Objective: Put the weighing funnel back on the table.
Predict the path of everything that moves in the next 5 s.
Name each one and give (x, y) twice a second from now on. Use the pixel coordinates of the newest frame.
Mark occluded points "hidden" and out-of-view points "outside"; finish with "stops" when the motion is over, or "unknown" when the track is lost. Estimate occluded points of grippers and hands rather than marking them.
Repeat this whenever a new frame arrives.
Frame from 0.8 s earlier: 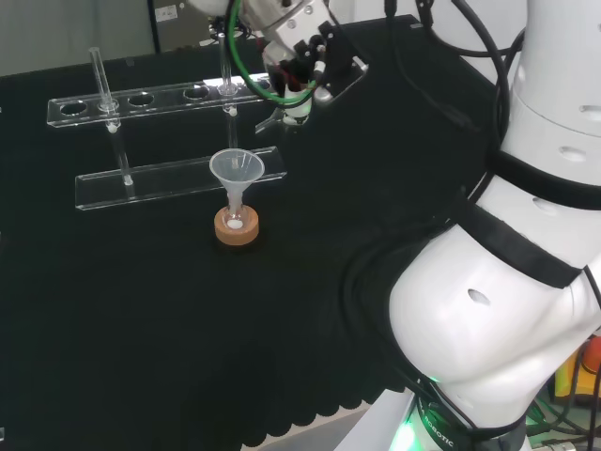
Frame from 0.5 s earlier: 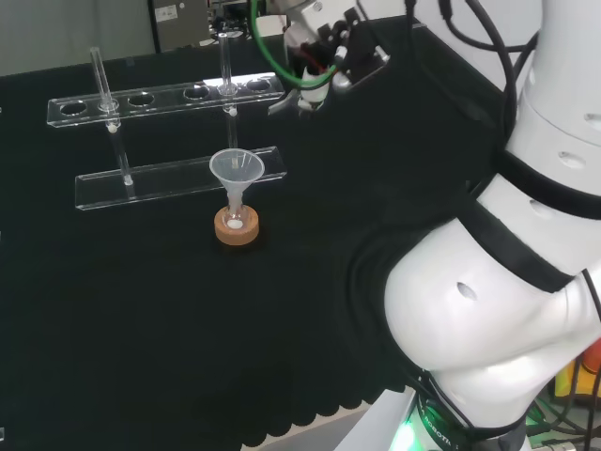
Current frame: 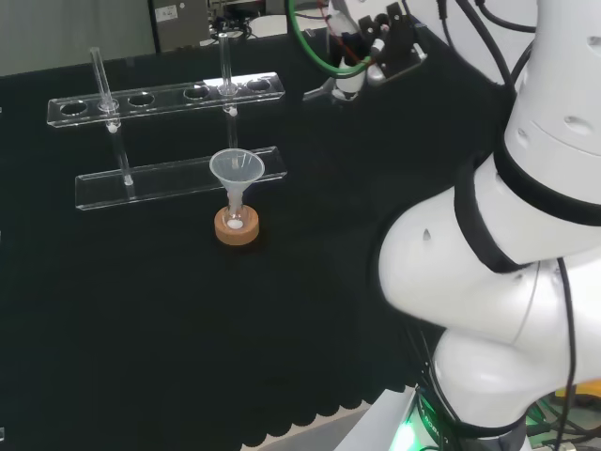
glass weighing funnel: (328, 90) (362, 100) (329, 125) (309, 151) (307, 166) (306, 176) (306, 183) (307, 186) (307, 188) stops
robot's hand: (348, 89) (380, 100) (353, 119) (326, 152) (323, 169) (320, 177) (321, 188) (320, 190) (320, 193) stops

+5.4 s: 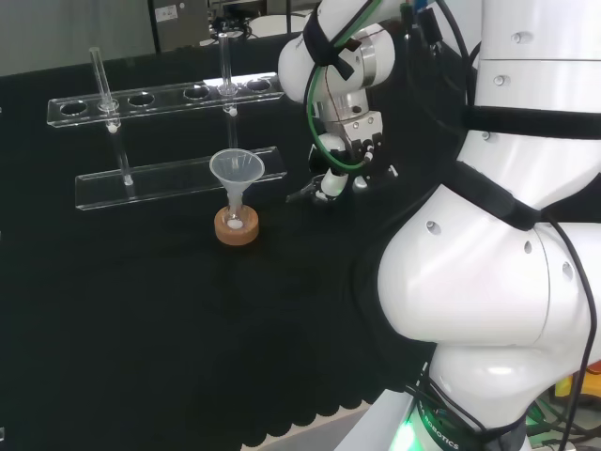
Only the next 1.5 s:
robot's hand: (321, 195) (319, 187) (321, 167) (326, 130)

